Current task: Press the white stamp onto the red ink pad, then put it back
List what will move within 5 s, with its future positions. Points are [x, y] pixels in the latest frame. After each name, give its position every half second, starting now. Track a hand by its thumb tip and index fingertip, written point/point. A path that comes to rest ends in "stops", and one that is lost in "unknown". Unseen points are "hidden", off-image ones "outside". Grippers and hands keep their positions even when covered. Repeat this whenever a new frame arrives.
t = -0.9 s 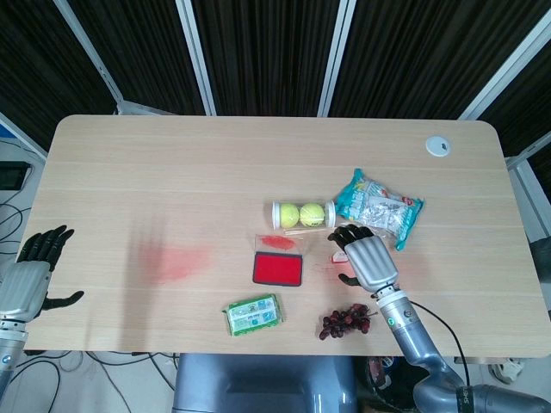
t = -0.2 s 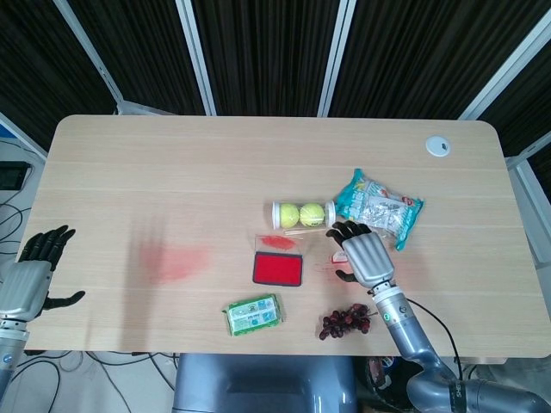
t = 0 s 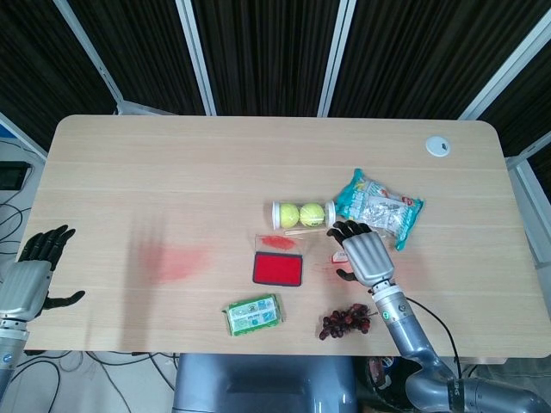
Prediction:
white stamp: [341, 256] [341, 256] [341, 256] [341, 256] [341, 256] [341, 256] [339, 256] [331, 258] [307, 263] [288, 266] [283, 267]
right robot hand: [337, 271]/[328, 234] [340, 270]/[332, 235] [344, 268]/[340, 243] [345, 265]/[343, 249] [343, 263]/[342, 250] [342, 262]/[340, 250] [340, 261]/[338, 250] [331, 262]/[329, 252] [308, 267]/[305, 257] [288, 270]/[285, 259] [283, 272]/[281, 261]

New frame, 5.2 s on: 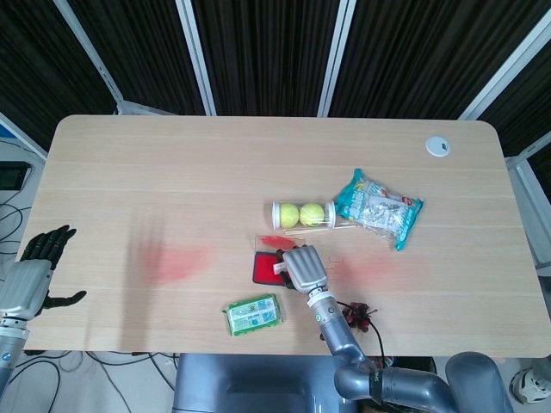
white stamp: [282, 268] [279, 265] [280, 269] [295, 261] [330, 251] [340, 253] [341, 255] stops
right robot hand: [282, 273]/[281, 262] [279, 270]/[277, 259] [280, 274]/[278, 262] [296, 266]/[294, 255] [330, 256]/[329, 245] [340, 259]/[340, 247] [341, 260]/[341, 249] [343, 261]/[343, 250] stops

